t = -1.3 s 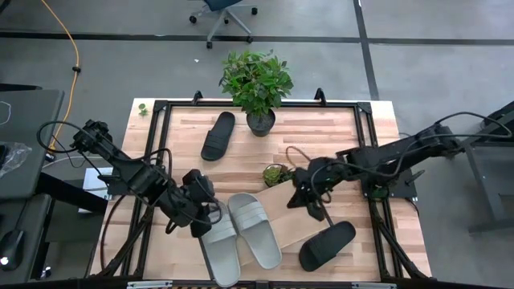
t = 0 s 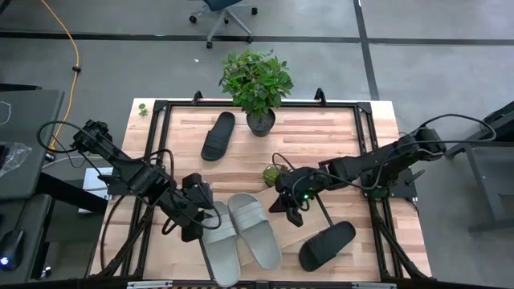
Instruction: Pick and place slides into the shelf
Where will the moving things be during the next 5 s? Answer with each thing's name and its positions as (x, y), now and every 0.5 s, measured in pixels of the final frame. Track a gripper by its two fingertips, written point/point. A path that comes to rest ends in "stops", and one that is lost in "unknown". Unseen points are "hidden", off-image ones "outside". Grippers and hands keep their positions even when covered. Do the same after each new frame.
robot's left gripper: (211, 210)/(212, 216) (212, 209)/(212, 216) (211, 210)/(211, 217) (212, 210)/(212, 216) (212, 209)/(212, 216) (207, 218)/(206, 224) (200, 226)/(200, 228) (207, 217)/(206, 219) (209, 214)/(208, 216) stops
robot's right gripper: (269, 211)/(269, 211) (265, 215)/(265, 215) (261, 219)/(261, 219) (258, 213)/(258, 213) (258, 210)/(258, 210) (263, 214)/(263, 214) (268, 223)/(268, 223) (274, 233)/(274, 233) (270, 233)/(270, 233) (268, 236)/(268, 236) (266, 236)/(266, 236)

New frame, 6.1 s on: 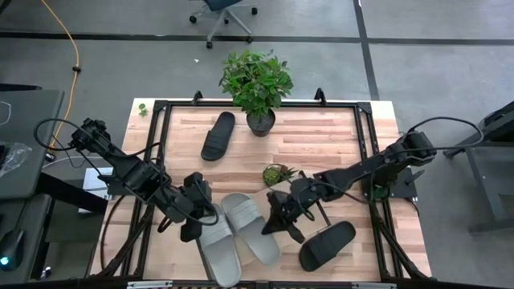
robot's left gripper: (215, 213)/(215, 215) (215, 212)/(215, 214) (215, 212)/(215, 214) (215, 212)/(215, 214) (215, 212)/(215, 214) (217, 213)/(217, 215) (230, 223)/(230, 225) (236, 196)/(236, 205) (238, 188)/(237, 198) (239, 198)/(239, 206) (236, 200)/(236, 208)
robot's right gripper: (261, 233)/(261, 233) (277, 236)/(277, 236) (282, 243)/(282, 243) (282, 247)/(282, 247) (273, 252)/(273, 252) (262, 238)/(262, 238) (268, 218)/(268, 218) (294, 207)/(293, 205) (337, 160)/(337, 157) (351, 137)/(352, 134) (347, 138)/(349, 135)

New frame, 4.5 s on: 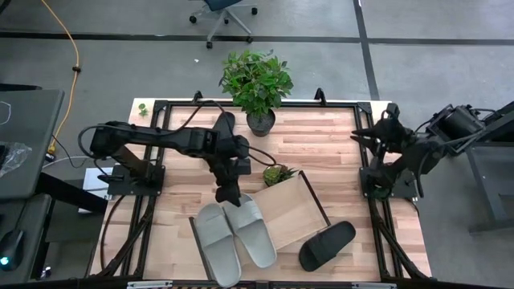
robot's left gripper: (239, 198)/(239, 206) (236, 200)/(236, 208) (239, 204)/(240, 212) (240, 207)/(240, 209) (238, 209)/(238, 209) (234, 210)/(234, 210) (234, 210)/(234, 210) (235, 205)/(235, 207) (230, 188)/(230, 191) (221, 163)/(221, 165) (213, 142)/(213, 145)
robot's right gripper: (351, 137)/(352, 134) (347, 138)/(349, 135) (344, 142)/(345, 139) (344, 142)/(345, 139) (344, 142)/(345, 139) (344, 142)/(345, 139) (344, 141)/(346, 138) (344, 141)/(346, 138) (344, 144)/(345, 141) (342, 167)/(343, 165) (340, 219)/(340, 218)

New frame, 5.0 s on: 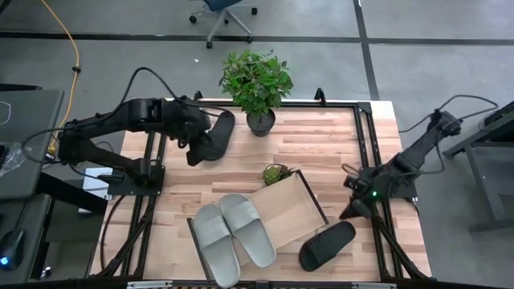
black slide: (327, 246) (327, 246) (327, 246) (327, 246) (328, 246) (330, 252) (332, 263) (332, 279) (322, 265) (294, 244) (267, 223)
robot's left gripper: (213, 142)/(213, 145) (215, 144)/(215, 147) (215, 145)/(215, 148) (215, 145)/(215, 148) (215, 145)/(215, 148) (215, 147)/(215, 151) (215, 149)/(214, 152) (215, 149)/(215, 152) (214, 150)/(213, 154) (201, 152)/(200, 156) (198, 152)/(196, 155)
robot's right gripper: (340, 219)/(340, 218) (343, 230)/(344, 229) (336, 240)/(338, 238) (331, 248)/(334, 247) (322, 250)/(324, 249) (325, 251)/(325, 251) (328, 268)/(328, 268) (330, 287)/(330, 287) (322, 266)/(322, 266) (286, 213)/(286, 213) (271, 213)/(271, 213)

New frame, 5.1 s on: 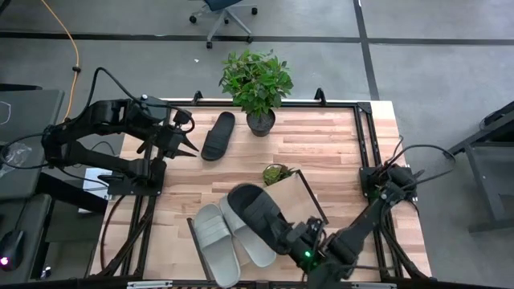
black slide: (261, 218) (264, 214) (275, 203) (293, 192) (307, 182) (307, 184) (301, 187) (295, 197) (291, 205) (284, 210) (278, 210)
robot's left gripper: (198, 152)/(196, 156) (198, 153)/(196, 156) (199, 150)/(197, 154) (199, 150)/(197, 154) (199, 147)/(198, 151) (199, 145)/(198, 149) (203, 136)/(203, 139) (203, 132)/(203, 136) (202, 128)/(203, 132) (203, 147)/(202, 150) (177, 178)/(176, 181)
robot's right gripper: (267, 211)/(267, 211) (268, 208)/(268, 208) (278, 197)/(278, 197) (291, 195)/(291, 195) (306, 186)/(306, 186) (307, 182)/(307, 182) (302, 196)/(302, 196) (300, 206)/(300, 206) (297, 215)/(297, 215) (291, 221)/(291, 221) (281, 217)/(281, 217)

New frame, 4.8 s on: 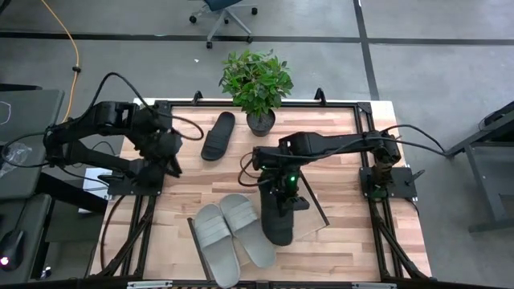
black slide: (277, 209) (279, 213) (281, 218) stops
robot's left gripper: (182, 173)/(180, 176) (179, 178)/(178, 181) (180, 178)/(178, 180) (181, 177)/(179, 180) (185, 174)/(184, 177) (163, 196)/(161, 199) (165, 236)/(163, 239) (186, 252)/(184, 256) (189, 246)/(188, 249) (190, 239)/(189, 242) (194, 234)/(193, 238)
robot's right gripper: (282, 217)/(282, 217) (285, 217)/(285, 217) (286, 224)/(284, 221) (283, 219)/(280, 213) (280, 203)/(279, 197) (288, 204)/(288, 197) (291, 201)/(292, 195) (307, 214)/(307, 207) (302, 214)/(303, 207) (307, 225)/(309, 218) (305, 219)/(307, 212)

